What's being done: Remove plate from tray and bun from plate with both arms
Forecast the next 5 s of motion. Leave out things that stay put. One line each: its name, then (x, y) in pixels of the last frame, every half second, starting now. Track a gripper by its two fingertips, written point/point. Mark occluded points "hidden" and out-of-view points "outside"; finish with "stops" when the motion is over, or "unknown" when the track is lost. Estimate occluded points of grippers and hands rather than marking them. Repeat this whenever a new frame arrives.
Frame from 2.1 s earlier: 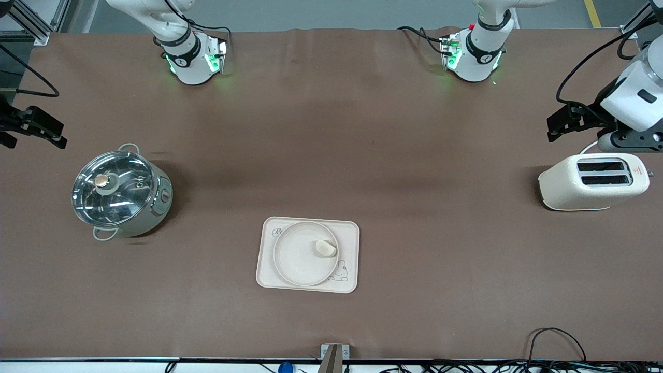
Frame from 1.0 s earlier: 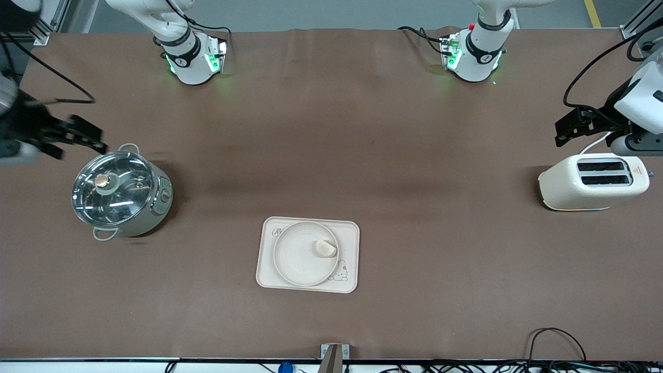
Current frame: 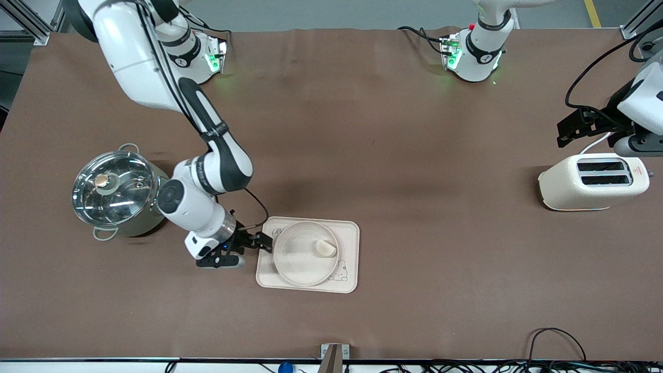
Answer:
round cream plate: (306, 253) (306, 253) (312, 246) (318, 238) (330, 210) (342, 181) (345, 174) stops
small white bun: (326, 249) (326, 248) (332, 241) (338, 231) (349, 203) (360, 174) (363, 167) (363, 167) (363, 167) hidden hidden
robot's left gripper: (561, 144)/(607, 144) (561, 144)/(607, 143) (561, 144)/(608, 143) (561, 141)/(608, 140) (567, 141)/(614, 140) (568, 141)/(615, 140) (562, 141)/(609, 141) (487, 163)/(528, 163) (406, 175)/(440, 165) (351, 187)/(375, 171) (356, 184)/(375, 169)
robot's right gripper: (244, 252)/(270, 251) (271, 255)/(288, 254) (281, 260)/(282, 260) (287, 241)/(288, 241) (306, 191)/(307, 191) (317, 177)/(319, 177) (296, 194)/(314, 191) (241, 222)/(266, 217) (160, 233)/(191, 227) (61, 210)/(100, 205) (28, 180)/(74, 175)

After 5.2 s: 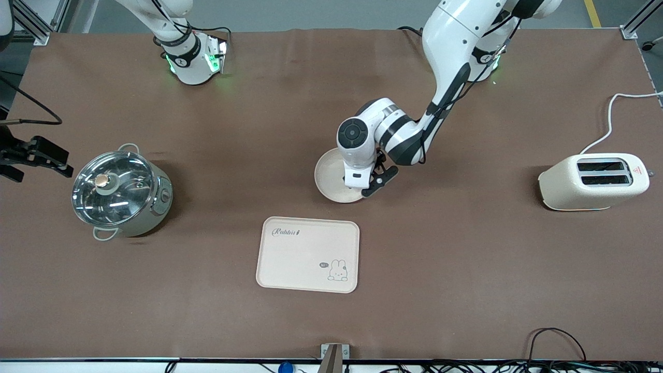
robot's left gripper: (357, 183)/(376, 168) (358, 181)/(374, 168) (358, 179)/(372, 168) (361, 176)/(368, 171) (359, 178)/(364, 174) (394, 190)/(400, 185) (456, 219)/(462, 215) (457, 229)/(464, 224) (465, 234)/(472, 230) (461, 241)/(476, 230) (475, 251)/(503, 236)
robot's right gripper: (24, 178)/(69, 174) (9, 156)/(56, 155) (10, 135)/(56, 136) (13, 133)/(59, 133) (15, 133)/(58, 133) (19, 134)/(62, 133) (14, 134)/(57, 133) (8, 133)/(52, 132) stops

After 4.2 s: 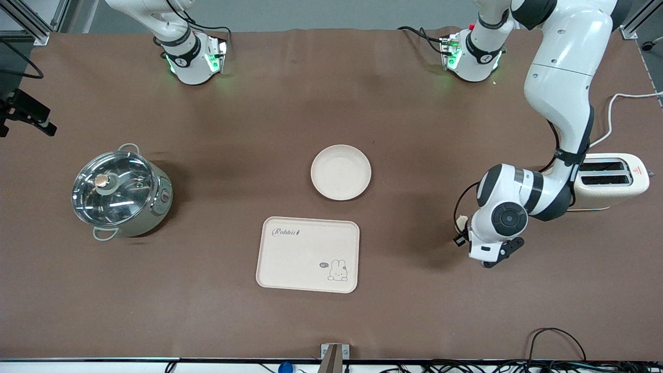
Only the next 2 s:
robot's left gripper: (464, 235)/(471, 230) (463, 248)/(486, 232) (496, 243)/(528, 229) (548, 190)/(590, 179) (578, 141)/(622, 136)

